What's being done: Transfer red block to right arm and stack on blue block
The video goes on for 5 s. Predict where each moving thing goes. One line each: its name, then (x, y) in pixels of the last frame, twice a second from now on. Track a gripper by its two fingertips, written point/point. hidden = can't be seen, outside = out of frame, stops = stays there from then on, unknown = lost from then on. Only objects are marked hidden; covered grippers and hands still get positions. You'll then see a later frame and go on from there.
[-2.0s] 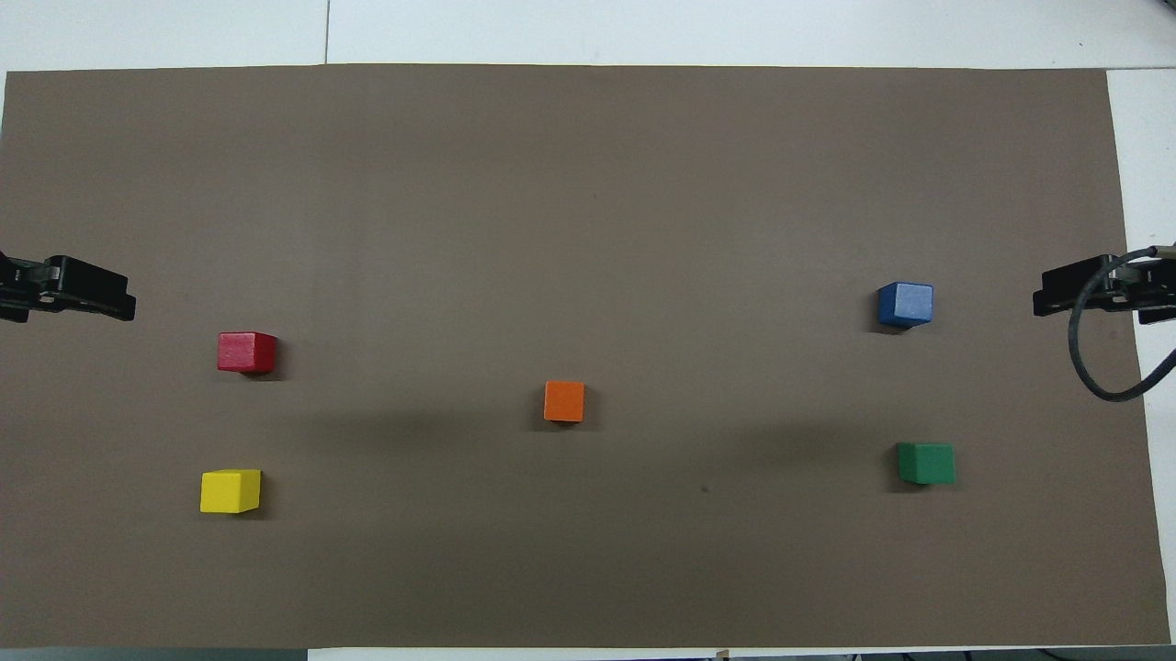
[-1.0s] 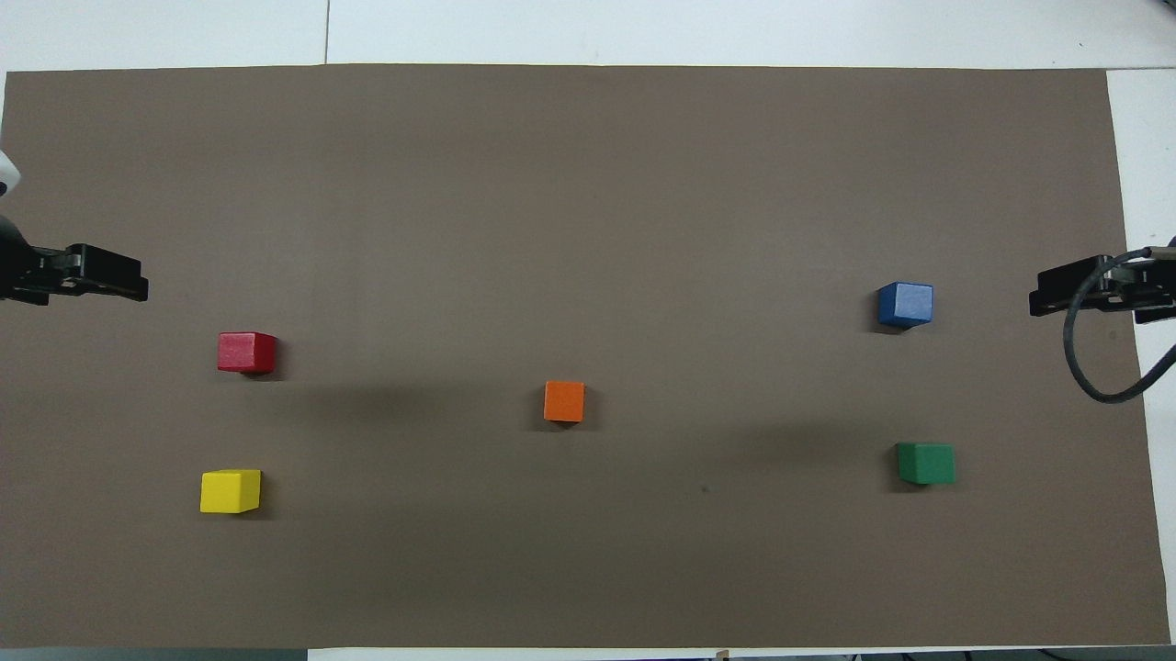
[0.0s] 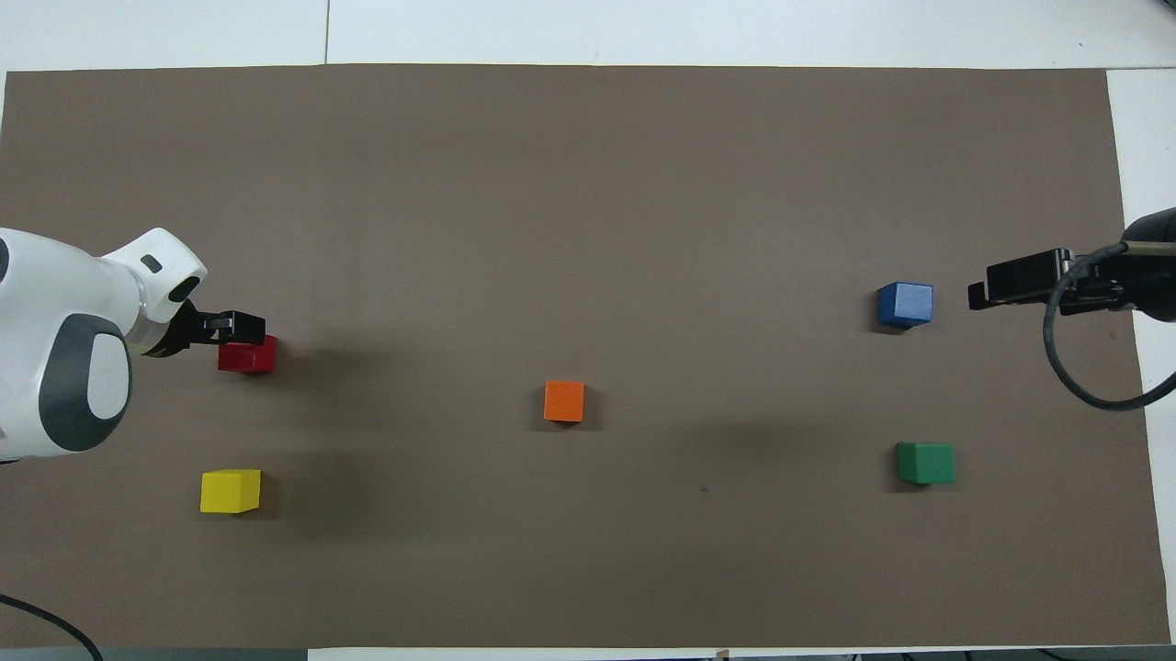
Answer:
red block: (246, 353) (246, 353) (246, 353) (243, 351) (245, 331) (268, 305) (377, 306) (478, 329) (545, 353) (579, 373) (585, 375)
robot's left gripper: (255, 334)/(187, 337) (260, 337)/(192, 341) (267, 345)/(202, 349) (261, 347)/(223, 355) (260, 310)/(226, 336) (284, 275)/(268, 330) (387, 279)/(387, 338) (487, 296)/(501, 350) (545, 323)/(561, 378) (580, 343)/(598, 396) (582, 344)/(601, 396)
robot's right gripper: (1060, 303)/(975, 297) (948, 290)/(901, 283) (814, 281)/(831, 275) (742, 302)/(789, 292) (646, 335)/(693, 320) (593, 358)/(642, 346) (568, 362)/(621, 349) (557, 363)/(610, 350) (557, 363)/(610, 350) (556, 359)/(608, 347) (557, 355)/(589, 348)

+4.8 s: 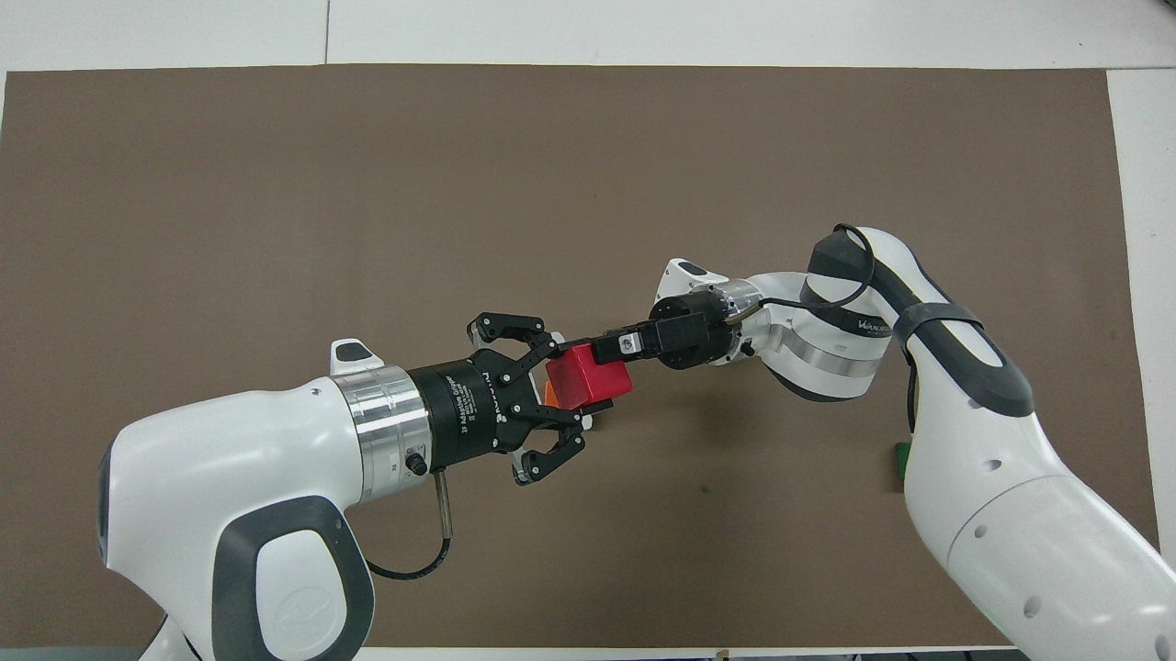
red block: (588, 376) (581, 373) (575, 358) (569, 318) (600, 284) (715, 261) (854, 266) (939, 292) (944, 292) (934, 297) (933, 301)
robot's left gripper: (585, 345)/(604, 398) (580, 341)/(598, 394) (564, 325)/(596, 416) (492, 305)/(516, 396) (339, 303)/(350, 397) (269, 359)/(232, 435) (170, 371)/(81, 399) (138, 331)/(38, 351) (110, 297)/(9, 319) (151, 305)/(51, 322) (154, 299)/(54, 313)
robot's right gripper: (556, 358)/(595, 349) (556, 353)/(586, 346) (550, 340)/(578, 333) (542, 300)/(561, 290) (573, 270)/(575, 257) (718, 248)/(705, 234) (863, 245)/(828, 237) (969, 279)/(925, 277) (961, 271)/(918, 271) (946, 277)/(906, 276) (952, 286)/(913, 285)

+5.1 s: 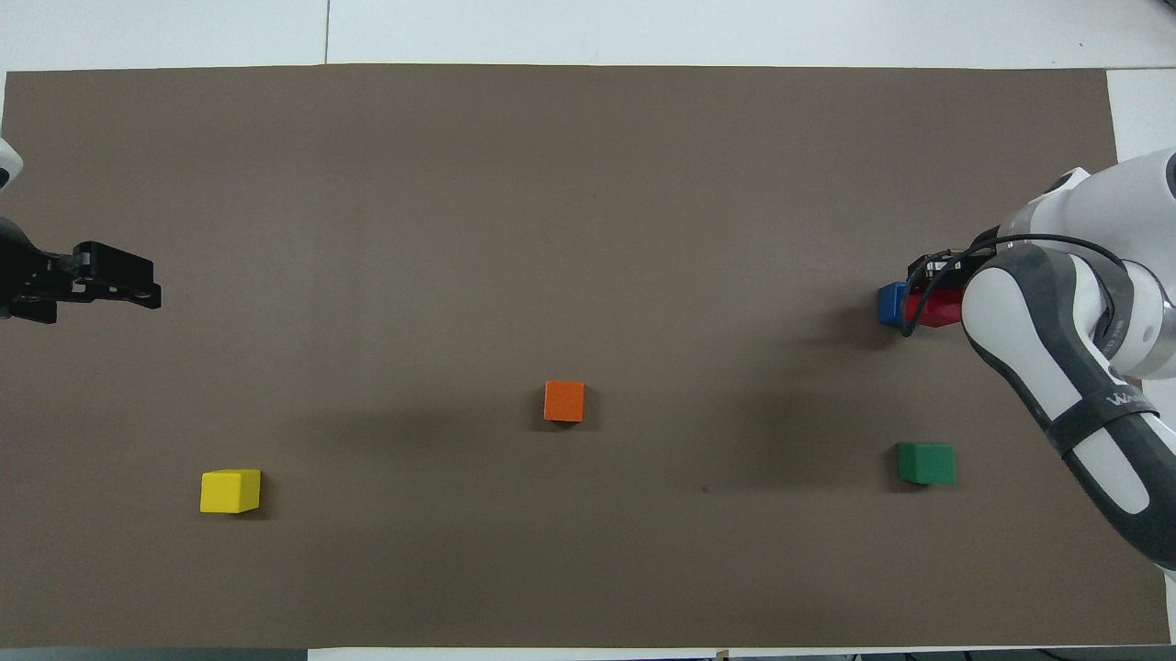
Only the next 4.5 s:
robot's left gripper: (150, 296)/(51, 310) (150, 285)/(50, 298) (157, 285)/(58, 298) (170, 304)/(69, 314) (161, 305)/(60, 316) (157, 305)/(56, 317) (142, 314)/(37, 327) stops
robot's right gripper: (951, 286)/(913, 285) (949, 283)/(911, 282) (947, 283)/(908, 281) (943, 284)/(900, 282) (959, 283)/(894, 281) (1011, 257)/(936, 255) (1093, 294)/(1002, 296) (1138, 318)/(1038, 321) (1142, 320)/(1041, 320) (1144, 311)/(1042, 311)

